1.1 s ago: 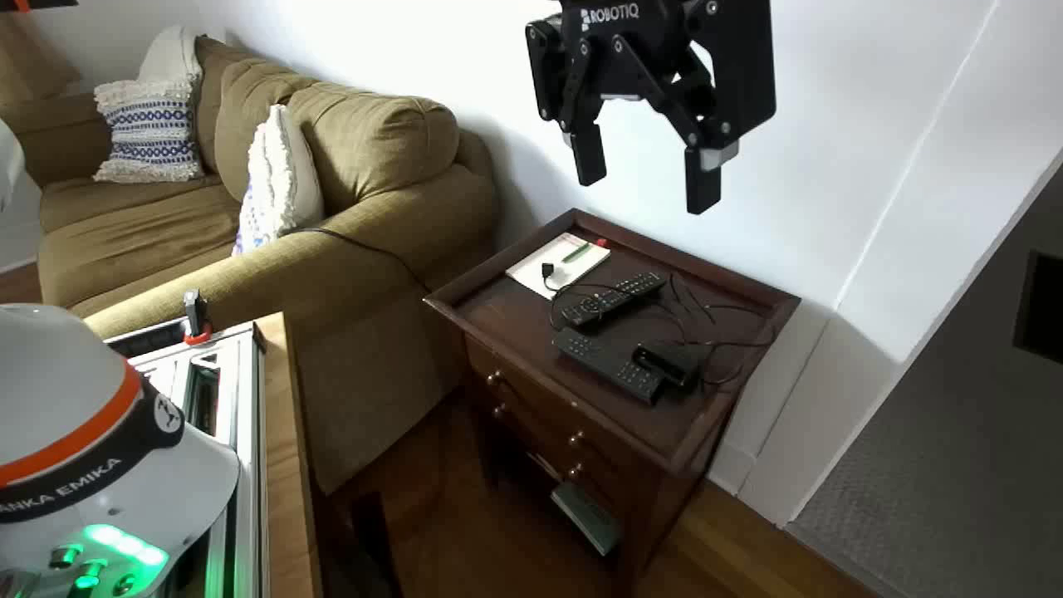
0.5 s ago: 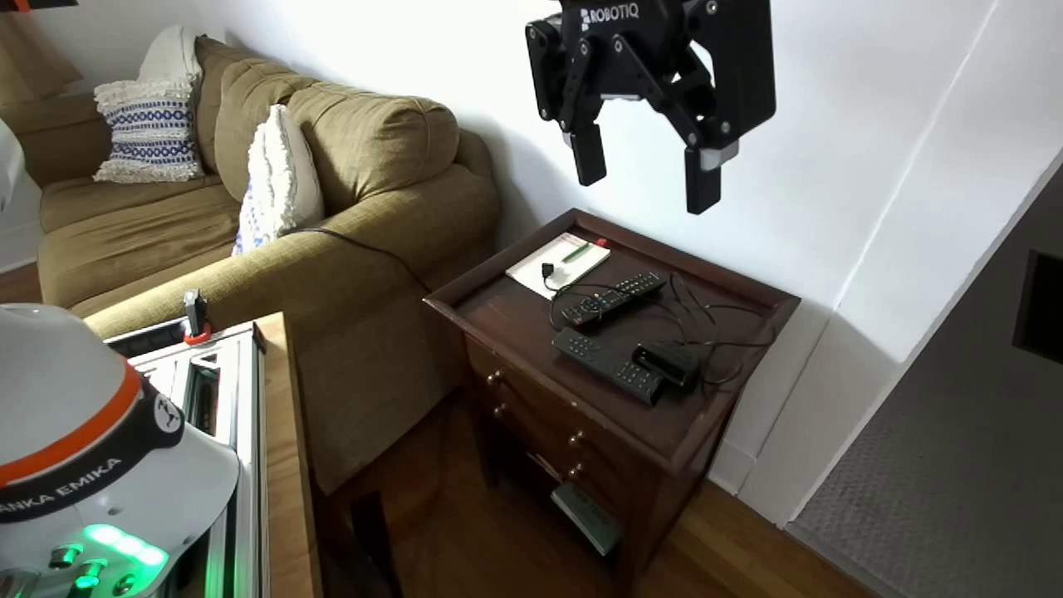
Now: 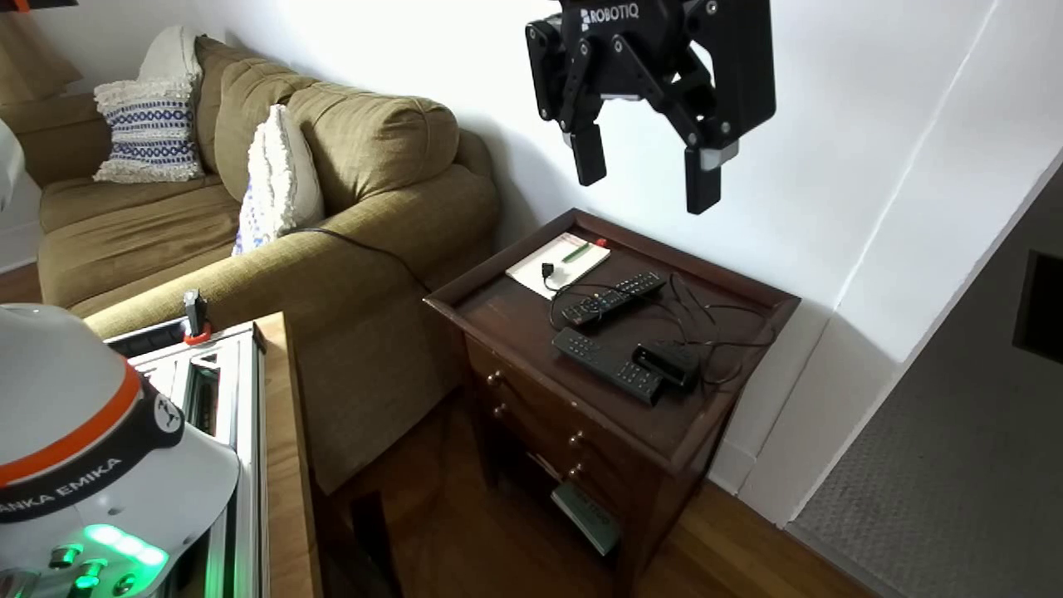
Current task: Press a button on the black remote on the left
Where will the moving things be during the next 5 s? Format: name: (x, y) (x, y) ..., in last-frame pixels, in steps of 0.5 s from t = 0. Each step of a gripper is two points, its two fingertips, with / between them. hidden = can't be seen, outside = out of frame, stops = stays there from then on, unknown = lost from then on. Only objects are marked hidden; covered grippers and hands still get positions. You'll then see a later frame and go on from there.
gripper: (705, 207)/(599, 185) (636, 192)/(563, 173) (589, 191)/(541, 170) (595, 211)/(552, 191) (619, 219)/(575, 203) (628, 223)/(584, 208) (631, 223)/(588, 208) (627, 240)/(605, 229) (621, 255)/(620, 254) (624, 266)/(624, 266) (631, 269)/(631, 269)

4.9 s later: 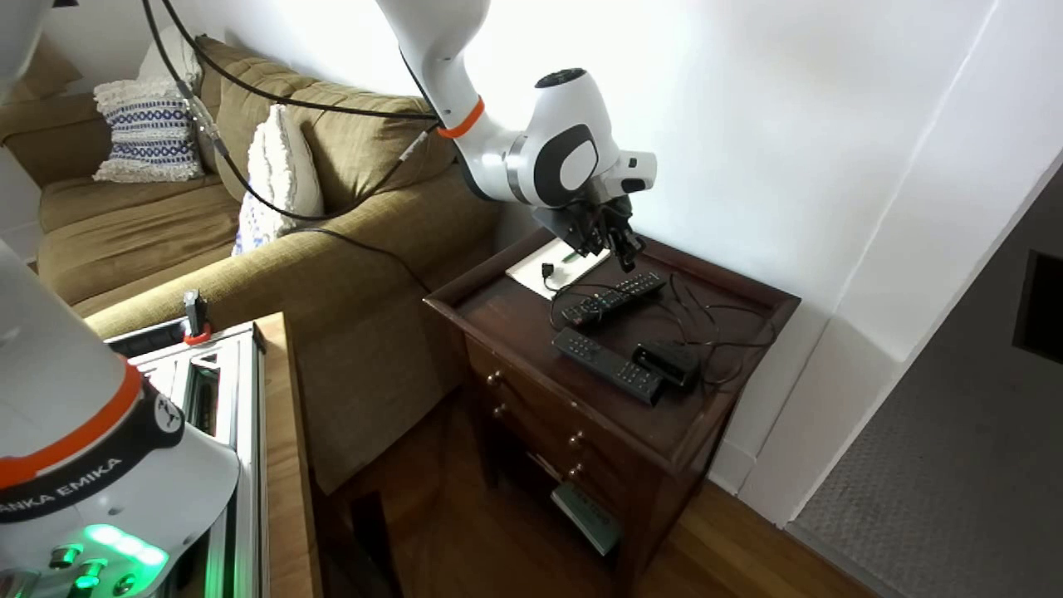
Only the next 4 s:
gripper: (630, 268)/(629, 268) (634, 271)/(634, 271) (636, 275)/(636, 275) (635, 276)/(635, 276) (635, 277)/(635, 277) (636, 277)/(636, 277) (641, 273)/(641, 273) (652, 244)/(646, 241) (623, 232)/(600, 222)

